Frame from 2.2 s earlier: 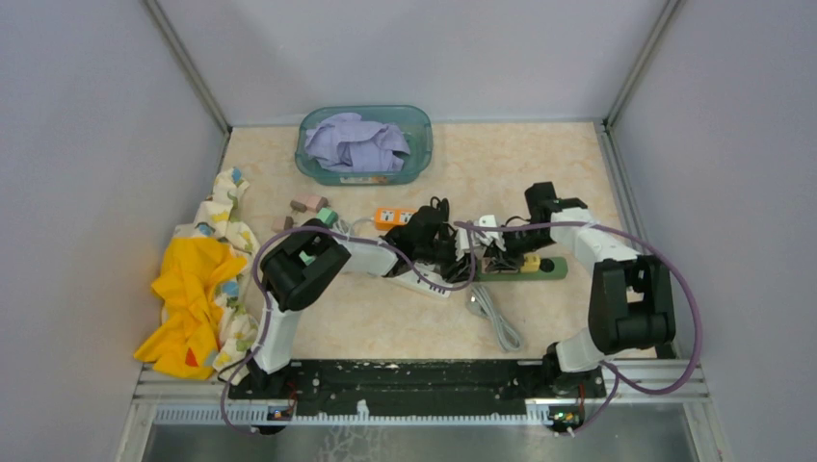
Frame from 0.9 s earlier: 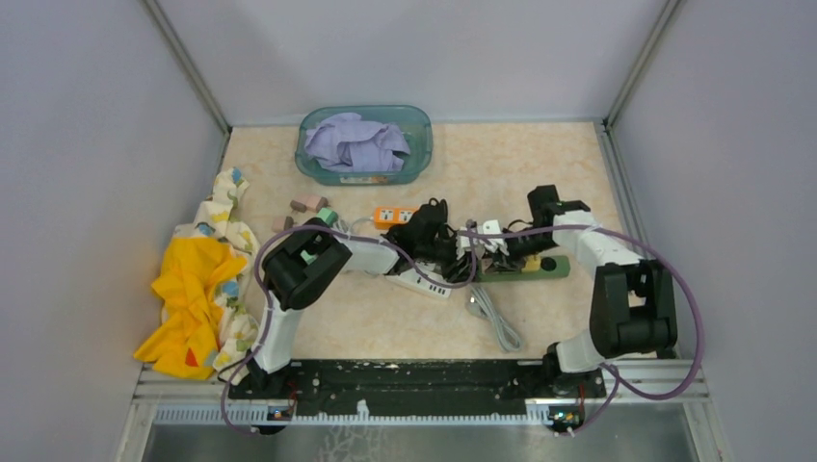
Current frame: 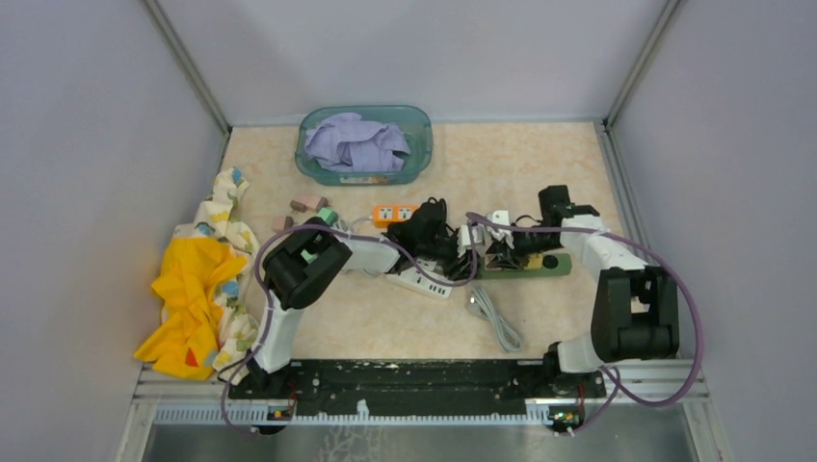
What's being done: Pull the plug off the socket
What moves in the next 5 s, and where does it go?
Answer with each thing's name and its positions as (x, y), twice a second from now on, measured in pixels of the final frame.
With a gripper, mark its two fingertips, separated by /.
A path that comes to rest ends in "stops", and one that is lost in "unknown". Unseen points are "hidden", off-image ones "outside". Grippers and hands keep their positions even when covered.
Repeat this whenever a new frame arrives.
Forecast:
pink plug: (494, 262) (493, 260) (492, 254) (489, 247) (477, 251) (470, 243) hidden hidden hidden hidden hidden
robot's left gripper: (479, 261)/(480, 277) (478, 262)/(479, 278) (478, 261)/(479, 277) (474, 235)/(482, 264) (428, 256)/(443, 280) (412, 259)/(432, 269) (426, 247)/(457, 250) (448, 245)/(475, 253) (453, 246)/(470, 253) (421, 257)/(436, 264) (348, 246)/(363, 244)
robot's right gripper: (486, 263)/(486, 254) (480, 265)/(479, 256) (480, 258)/(479, 249) (487, 246)/(487, 237) (474, 234)/(474, 228) (464, 232)/(466, 232) (460, 236)/(462, 237) stops

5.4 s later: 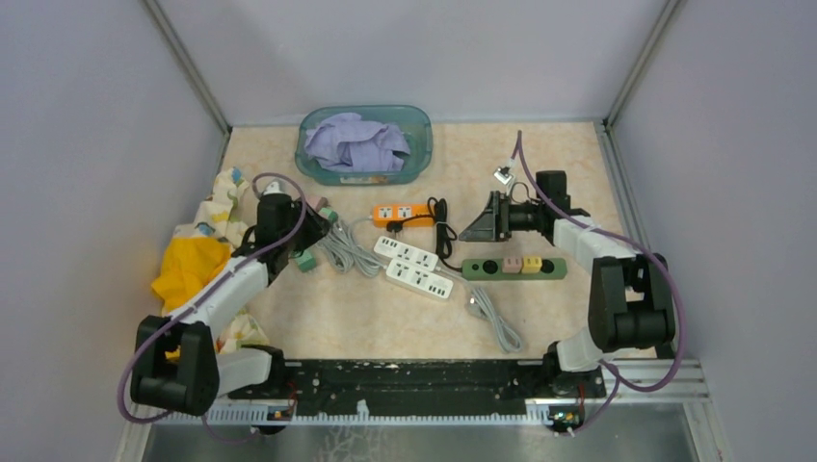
robot's left gripper: (316, 231)/(328, 222) (299, 225)/(310, 214) (296, 233)/(307, 222) (291, 236)/(309, 219) (301, 239)/(320, 220) (346, 243)/(360, 233) (408, 269)/(418, 287) (399, 262)/(415, 282) (407, 272)/(417, 295) (406, 271)/(416, 295) (406, 263)/(417, 292)
robot's right gripper: (459, 237)/(464, 238) (459, 237)/(464, 238) (459, 237)/(464, 238) (459, 237)/(464, 238) (459, 237)/(465, 237) (470, 232)/(476, 228) (483, 235)/(495, 214) (496, 270)/(502, 233) (508, 275)/(510, 244) (507, 270)/(508, 249) (506, 269)/(506, 261)

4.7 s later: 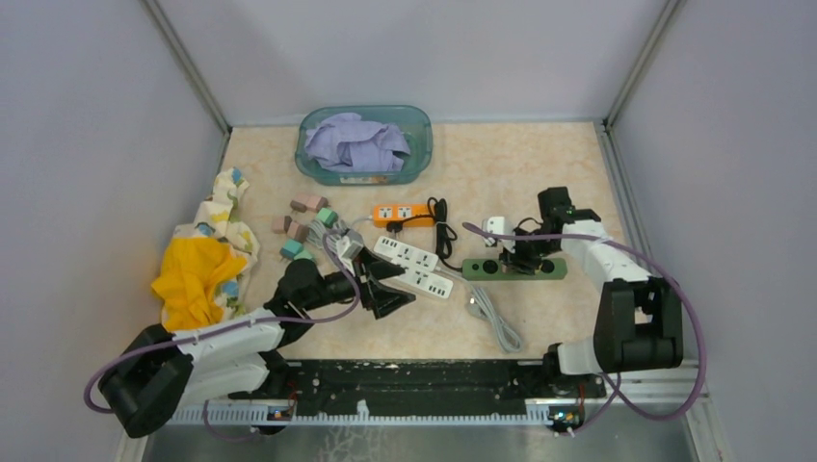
robot's left gripper: (405, 271)/(415, 295) (414, 260)/(426, 289) (461, 250)/(467, 278) (472, 260)/(476, 285) (476, 268)/(478, 285) (476, 269)/(477, 286) (474, 268)/(475, 285) stops
robot's right gripper: (507, 270)/(507, 258) (504, 271)/(503, 262) (495, 277)/(493, 269) (495, 277)/(493, 269) (495, 277)/(493, 268) (493, 276)/(492, 267) (491, 278)/(489, 270) (491, 272)/(491, 263) (484, 271)/(483, 262) (489, 276)/(487, 267) (484, 265)/(485, 257)

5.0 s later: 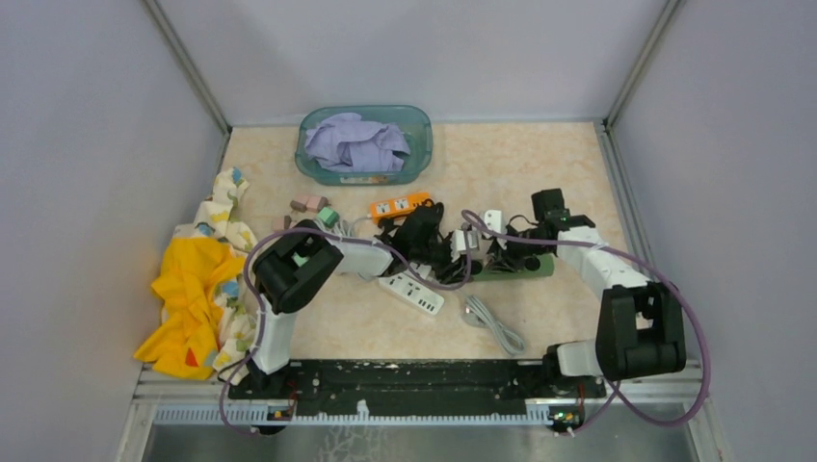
pink plug: (498, 263) (486, 271) (484, 265) (481, 262) (478, 260) (477, 257) stops
robot's left gripper: (471, 264)/(472, 280) (472, 264)/(474, 280) (453, 258)/(461, 283) (426, 258)/(439, 287) (414, 250)/(430, 271) (413, 248)/(425, 263) (419, 252)/(433, 270) (427, 248)/(450, 270) (425, 244)/(455, 262) (422, 242)/(454, 261) (419, 247)/(449, 267)
robot's right gripper: (483, 266)/(484, 257) (477, 278)/(475, 269) (479, 269)/(477, 260) (475, 267)/(474, 259) (473, 264)/(472, 256) (472, 261)/(472, 253) (470, 257)/(470, 250) stops

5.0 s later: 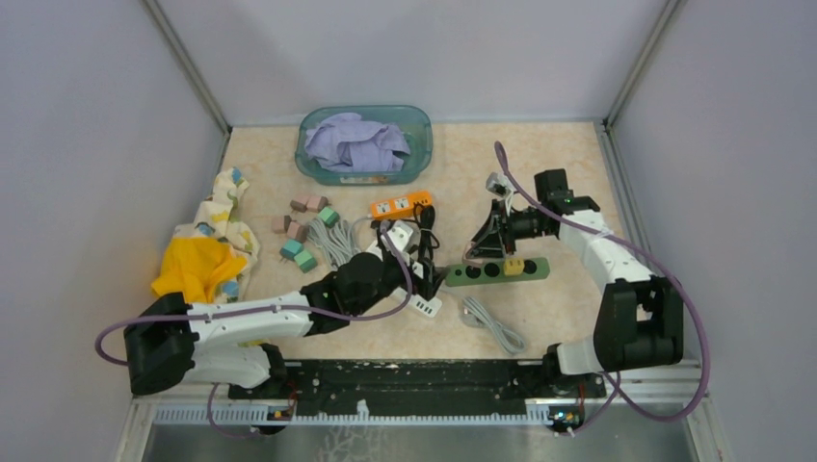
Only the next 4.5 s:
robot's left gripper: (419, 247)/(449, 268) (428, 242)/(460, 262) (447, 240)/(477, 255) (460, 247)/(478, 255) (427, 259)/(444, 268) (336, 246)/(352, 242) (312, 254)/(325, 245) (305, 253)/(324, 237) (318, 244)/(337, 230) (371, 255)/(383, 259)
robot's right gripper: (466, 253)/(467, 247) (463, 249)/(463, 245) (461, 246)/(461, 243) (461, 245)/(462, 242) (462, 249)/(466, 240) (466, 249)/(472, 239) (467, 249)/(473, 239) (467, 251)/(474, 240) (474, 255)/(481, 237) (485, 275)/(486, 240)

